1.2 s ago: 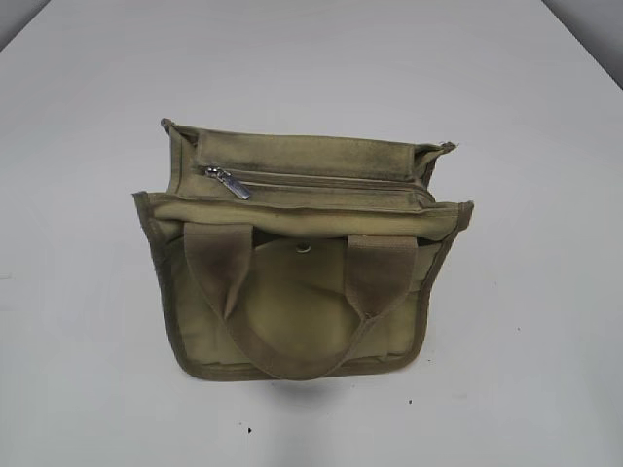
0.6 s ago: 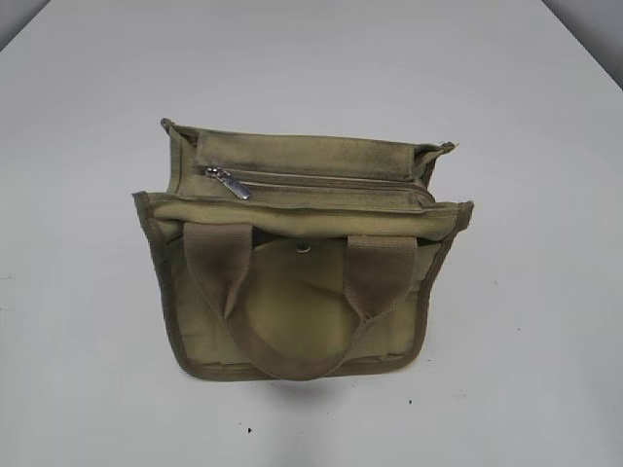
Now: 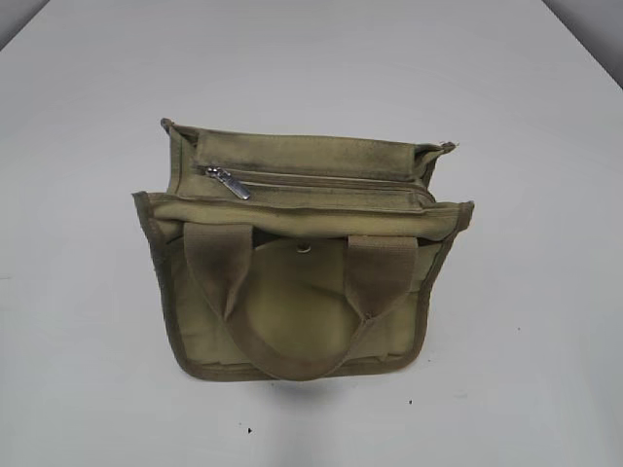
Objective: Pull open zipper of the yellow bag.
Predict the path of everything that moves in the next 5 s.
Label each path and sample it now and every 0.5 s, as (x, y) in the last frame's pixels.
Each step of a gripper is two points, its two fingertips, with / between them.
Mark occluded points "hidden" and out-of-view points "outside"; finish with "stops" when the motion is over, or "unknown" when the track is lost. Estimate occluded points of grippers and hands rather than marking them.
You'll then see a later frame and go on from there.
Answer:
yellow canvas bag: (302, 251) (302, 251) (302, 251) (302, 251) (306, 249) (310, 249) (311, 250) (308, 249) (314, 248) (314, 247) (309, 246)
robot's left gripper: outside outside (28, 113)/(50, 95) (184, 156)/(205, 144) (225, 142)/(243, 131) (237, 141)/(239, 140) (239, 140)/(241, 139) (240, 139)/(243, 137) (244, 132)/(246, 131) (242, 135)/(244, 134) (236, 141)/(243, 137)
robot's right gripper: outside outside outside (367, 159)/(400, 122) (263, 150)/(291, 114) (245, 179)/(271, 143) (235, 180)/(262, 143) (252, 188)/(259, 176) (299, 177)/(299, 177) (474, 172)/(474, 171) (508, 178)/(517, 172)

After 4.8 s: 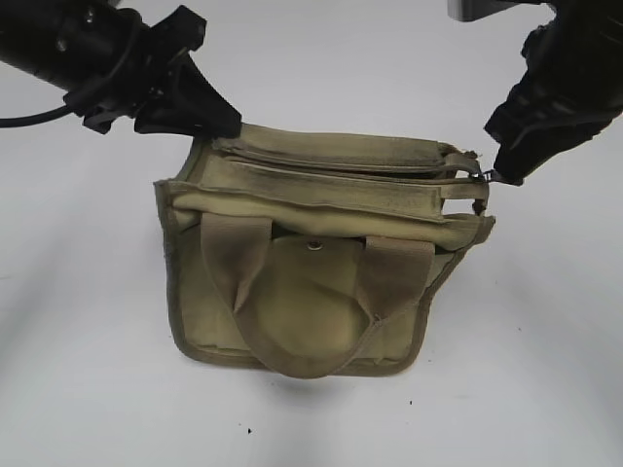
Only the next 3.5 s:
robot's left gripper: (241, 138)/(243, 136) (149, 102)/(177, 97) outside outside stops
robot's right gripper: (508, 181)/(508, 180) (540, 184)/(582, 165) outside outside stops

